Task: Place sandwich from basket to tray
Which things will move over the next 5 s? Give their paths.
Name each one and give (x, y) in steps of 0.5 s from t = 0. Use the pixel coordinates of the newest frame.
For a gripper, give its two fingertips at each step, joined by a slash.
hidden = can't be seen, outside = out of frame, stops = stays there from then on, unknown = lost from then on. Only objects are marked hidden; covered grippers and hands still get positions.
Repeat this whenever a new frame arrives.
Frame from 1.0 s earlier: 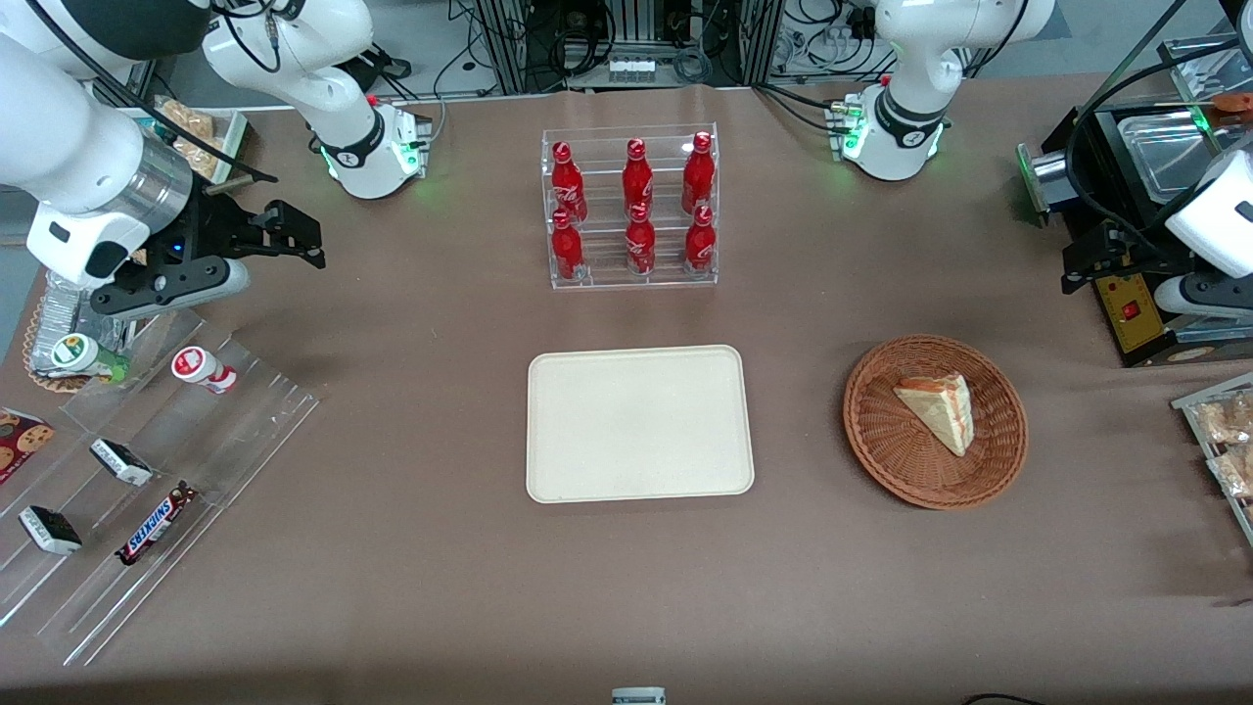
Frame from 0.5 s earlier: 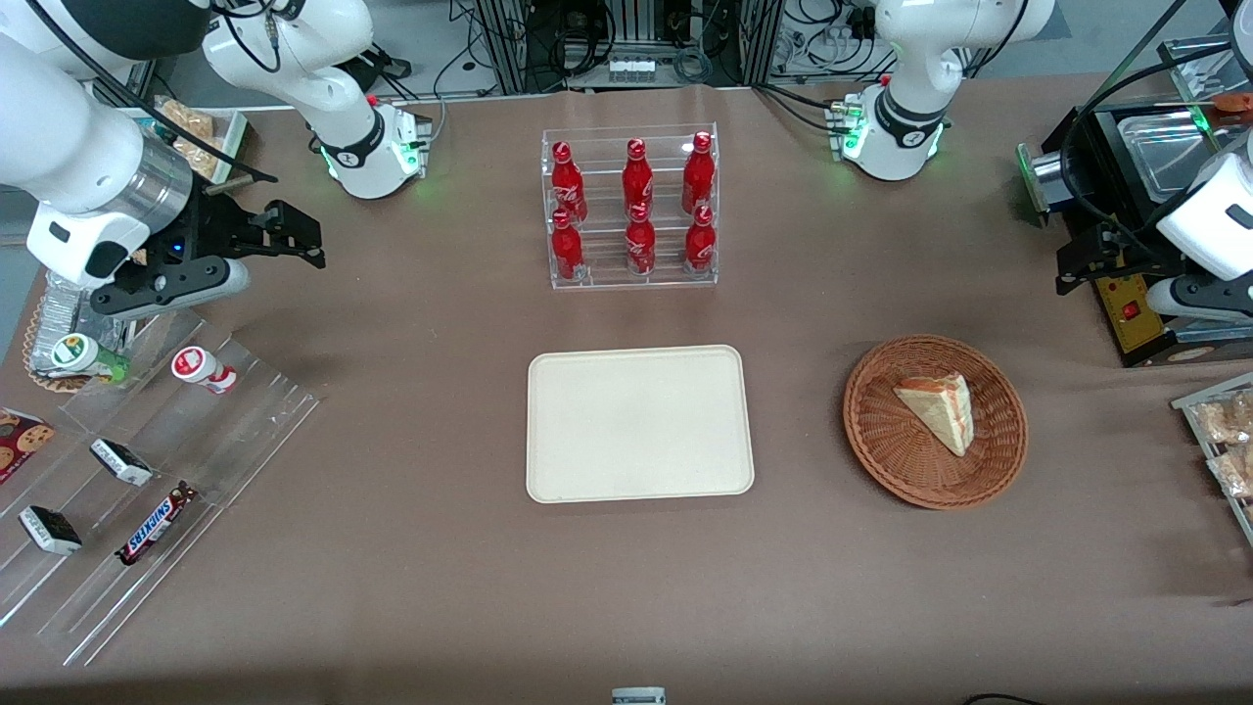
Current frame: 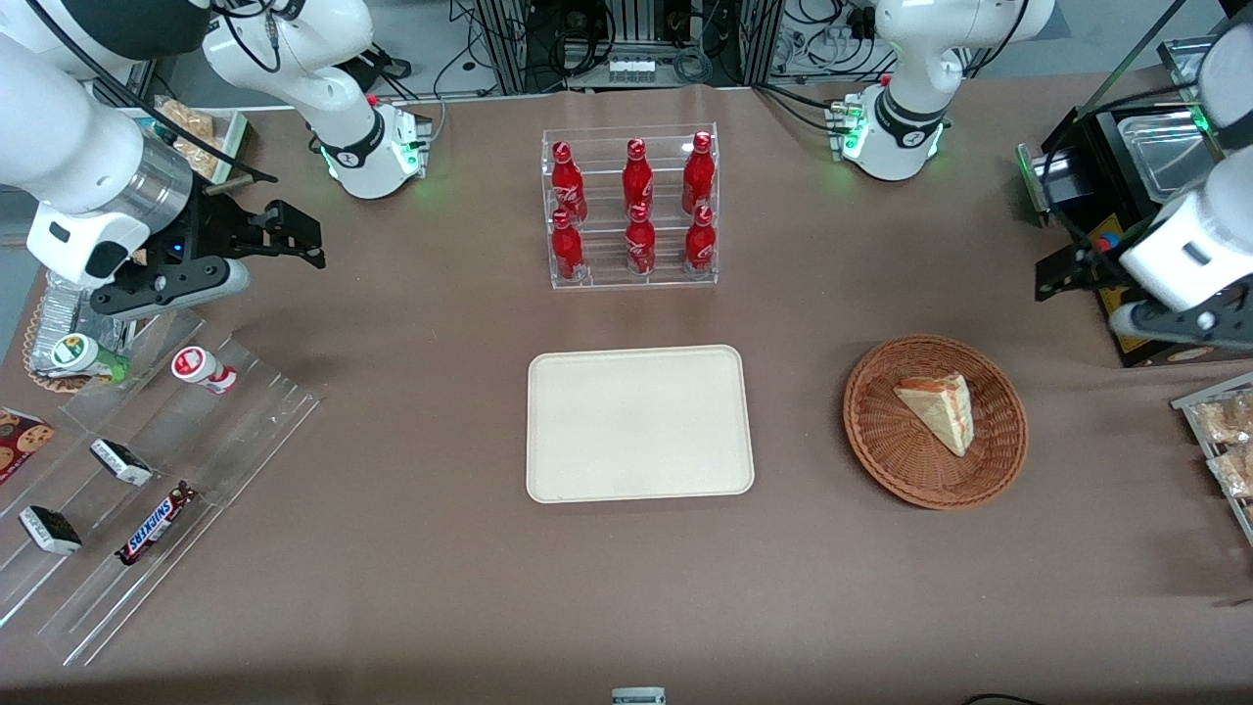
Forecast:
triangular sandwich: (940, 409) (940, 409) (940, 409) (939, 411) (915, 427) (771, 447) (661, 436) (644, 433) stops
gripper: (1040, 295)/(1119, 303) (971, 356)/(1034, 363) (951, 392)/(991, 362) (936, 412)/(953, 382) (927, 414)/(936, 403) (761, 426)/(768, 423) (655, 411)/(662, 410) (638, 412)/(653, 409) (631, 405)/(685, 390) (760, 364)/(828, 349) (921, 356)/(993, 345)

